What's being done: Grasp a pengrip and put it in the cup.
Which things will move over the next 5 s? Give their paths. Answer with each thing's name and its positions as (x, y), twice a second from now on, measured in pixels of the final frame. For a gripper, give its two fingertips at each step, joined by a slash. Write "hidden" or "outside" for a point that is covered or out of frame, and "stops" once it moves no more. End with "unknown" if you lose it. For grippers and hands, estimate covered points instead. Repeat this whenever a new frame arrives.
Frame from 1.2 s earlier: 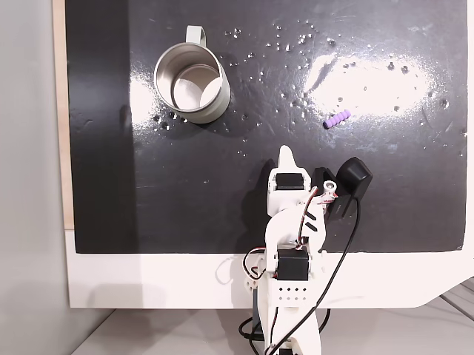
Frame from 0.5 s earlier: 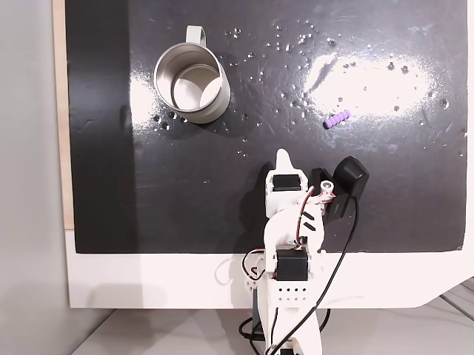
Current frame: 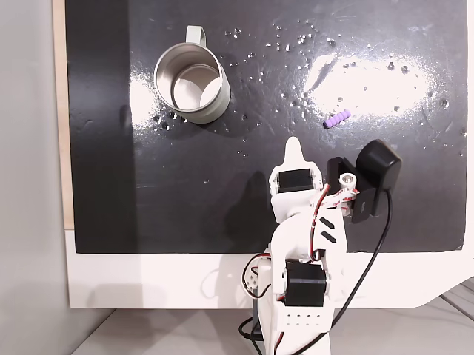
purple pen grip: (337, 119) (337, 119) (337, 119) (337, 119) (337, 119) (337, 119) (337, 119) (337, 119) (337, 118) (336, 117) (334, 110)
gripper: (295, 142)/(295, 142) (302, 137)/(302, 137) (331, 133)/(331, 133) (353, 127)/(353, 127) (346, 129)/(346, 129) (348, 130)/(340, 105) (348, 134)/(340, 110) (348, 132)/(341, 110) (348, 125)/(343, 108) (347, 123)/(347, 122) (347, 119)/(347, 118)

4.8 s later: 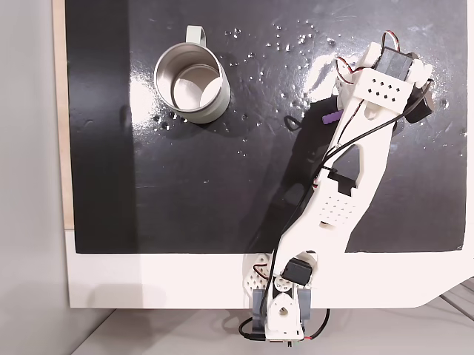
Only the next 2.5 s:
purple pen grip: (335, 116) (332, 101) (316, 70) hidden hidden hidden
gripper: (347, 123)/(347, 123) (342, 102)/(342, 102) (328, 71)/(328, 71) (252, 52)/(252, 52) (197, 70)/(197, 70) (194, 74)/(177, 43)

